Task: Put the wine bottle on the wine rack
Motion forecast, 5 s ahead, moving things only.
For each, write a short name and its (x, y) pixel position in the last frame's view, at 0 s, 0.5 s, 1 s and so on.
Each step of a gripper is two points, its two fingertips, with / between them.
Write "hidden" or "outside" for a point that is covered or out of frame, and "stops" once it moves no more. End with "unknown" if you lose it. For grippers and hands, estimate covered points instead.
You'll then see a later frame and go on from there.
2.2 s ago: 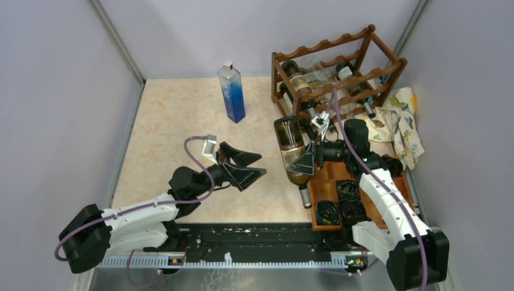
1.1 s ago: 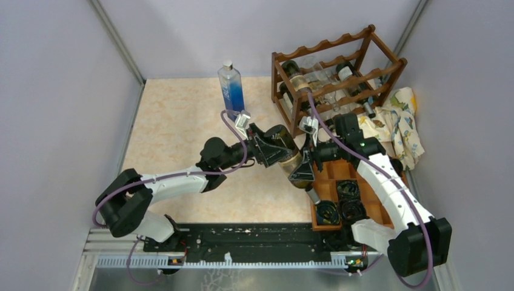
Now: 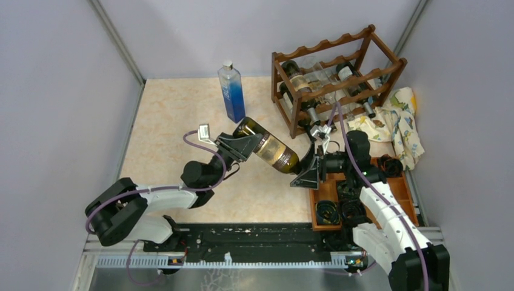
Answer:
dark green wine bottle with tan label: (272, 150) (271, 148) (270, 147) (272, 145) (286, 126) (315, 101) (362, 94) (384, 115) (375, 126) (370, 122) (369, 116)
robot's left gripper: (260, 132)/(261, 134) (259, 129)/(259, 130) (258, 128)/(259, 129) (254, 127)/(256, 128) (226, 134)/(239, 135) (209, 135)/(232, 146) (214, 148)/(234, 163) (213, 151)/(232, 167) stops
robot's right gripper: (290, 182)/(290, 172) (289, 176)/(289, 172) (289, 175)/(289, 172) (292, 173)/(292, 171) (301, 160)/(301, 158) (326, 142)/(329, 140) (380, 123)/(385, 122) (388, 154)/(394, 153) (385, 161)/(390, 161) (379, 151)/(384, 150) (377, 145)/(382, 144)

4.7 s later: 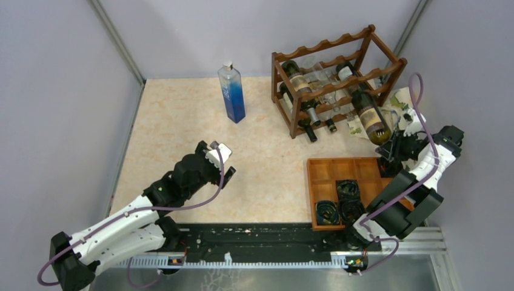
dark green wine bottle with tan label: (371, 121) (367, 112) (362, 100) (354, 87) (352, 78) (350, 75) (347, 75) (345, 75) (346, 72) stops
robot's right gripper: (377, 149)/(382, 149) (375, 141)/(380, 140) (371, 128)/(376, 126) (365, 114)/(370, 112) (362, 104)/(367, 102) (356, 101)/(361, 99) (353, 101)/(358, 99) (353, 100)/(358, 98) stops

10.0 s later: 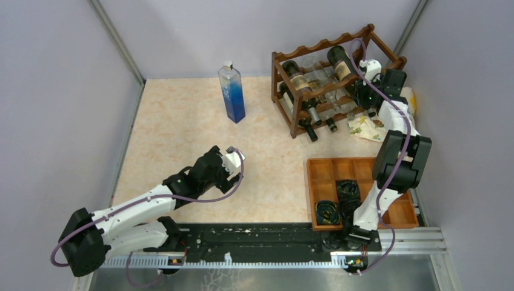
robot's right gripper: (353, 97)/(358, 95) (353, 97)/(358, 95) (353, 97)/(358, 95) (353, 97)/(358, 95) (351, 95)/(357, 93) (349, 94)/(355, 92) (348, 89)/(356, 87) (358, 92)/(370, 88) (358, 108)/(368, 106) (358, 110)/(363, 109) (353, 107)/(364, 105)

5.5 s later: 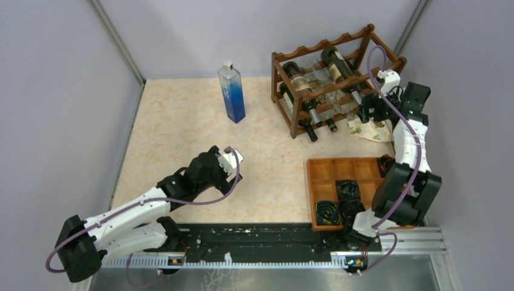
blue square glass bottle: (232, 94) (232, 94) (232, 94) (232, 94) (232, 93) (233, 95) (236, 112) (244, 142) (251, 164) (256, 179) (256, 179)
robot's left gripper: (219, 160)/(235, 178) (217, 137)/(237, 148) (216, 115)/(232, 122) (220, 98)/(235, 109) (227, 93)/(239, 102) (232, 93)/(241, 101) (235, 110)/(241, 119) (245, 149)/(247, 158) (251, 165)/(250, 170) (252, 180)/(255, 185) (254, 175)/(256, 187)
robot's right gripper: (356, 112)/(375, 107) (328, 143)/(342, 133) (326, 145)/(340, 136) (326, 145)/(340, 135) (325, 146)/(339, 136) (325, 146)/(339, 136) (323, 149)/(336, 138) (307, 164)/(312, 141) (302, 164)/(304, 140) (298, 170)/(297, 144) (284, 172)/(284, 148)

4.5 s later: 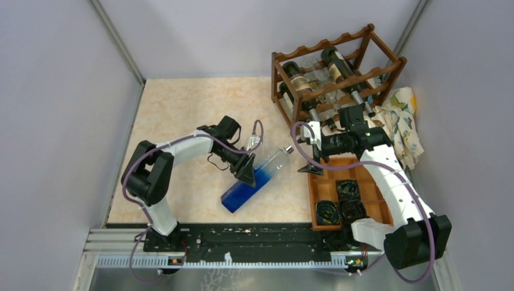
blue square glass bottle: (256, 180) (256, 179) (258, 184) (257, 183) (256, 183) (257, 183) (257, 183) (257, 184) (262, 183) (271, 179) (278, 175)
robot's left gripper: (252, 180)/(255, 185) (254, 176)/(256, 187) (258, 179)/(259, 193) (257, 178)/(258, 192) (257, 179)/(258, 193) (258, 179)/(258, 193) (258, 180)/(258, 194) (258, 179)/(258, 193) (261, 169)/(262, 191) (253, 151)/(259, 176) (239, 140)/(254, 162)
robot's right gripper: (298, 170)/(296, 144) (284, 172)/(285, 148) (287, 179)/(284, 154) (286, 187)/(282, 165) (286, 186)/(282, 165) (285, 186)/(282, 167) (283, 184)/(281, 168) (284, 184)/(282, 169) (286, 186)/(285, 171) (296, 182)/(298, 167) (305, 174)/(309, 160)

